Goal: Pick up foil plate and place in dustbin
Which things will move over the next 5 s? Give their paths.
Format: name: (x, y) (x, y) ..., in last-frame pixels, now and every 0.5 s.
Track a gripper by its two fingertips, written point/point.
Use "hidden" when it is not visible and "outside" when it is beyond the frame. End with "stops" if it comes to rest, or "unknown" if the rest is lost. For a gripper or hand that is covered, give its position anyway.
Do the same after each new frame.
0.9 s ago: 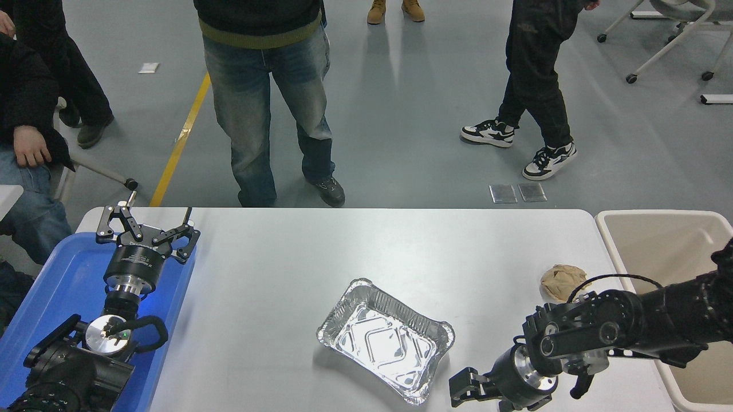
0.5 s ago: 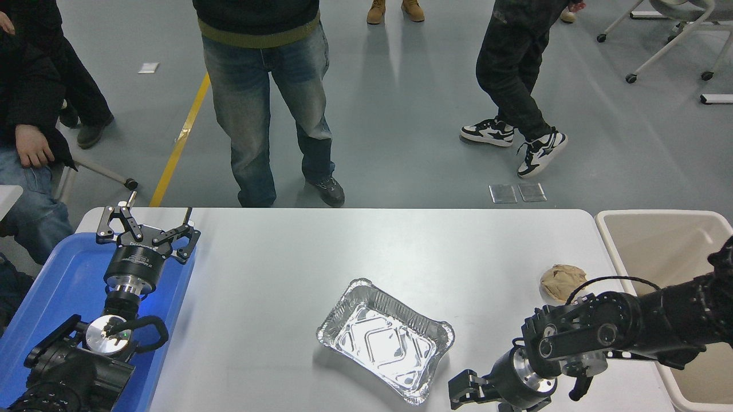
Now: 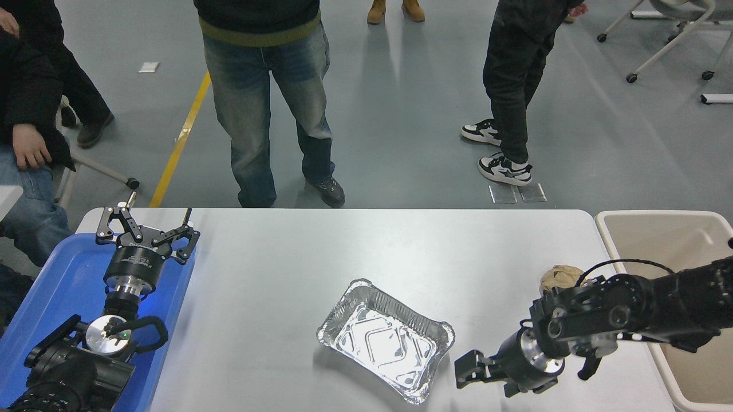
aluminium foil tray: (385, 340) (385, 340) (385, 340) (385, 340) (385, 340) (385, 340) (385, 340) (385, 340) (384, 341) (374, 345) (365, 332)
right gripper: (459, 386)/(457, 364) (503, 270)/(501, 245) (504, 218)/(492, 193) (471, 211)/(456, 190) (404, 235)/(392, 217) (396, 275)/(388, 262) (396, 308)/(390, 297) (397, 323)/(393, 311) (399, 335)/(395, 322) (395, 338)/(392, 327) (390, 316)/(387, 304)

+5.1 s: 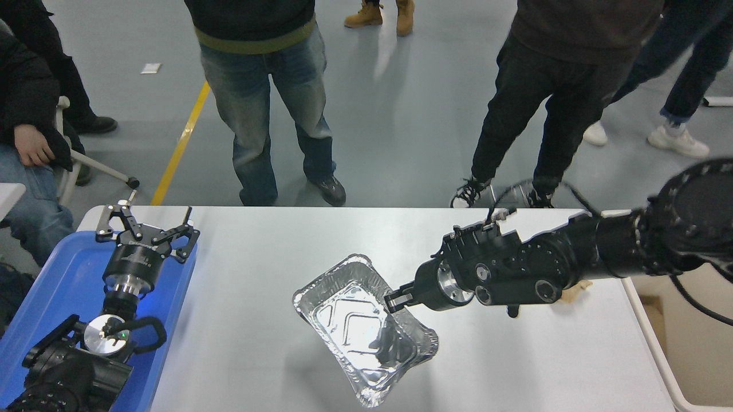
aluminium foil tray: (364, 328) (466, 243) (546, 186) (660, 160) (725, 202) (702, 271) (691, 286) (687, 297) hidden hidden hidden
right gripper: (389, 310)/(386, 299) (490, 216)/(485, 201) (578, 163)/(573, 138) outside outside (724, 279)/(719, 270) (719, 301)/(711, 287) (723, 299)/(715, 285) (671, 226)/(666, 218) (578, 230)/(573, 212) (514, 261)/(503, 239)

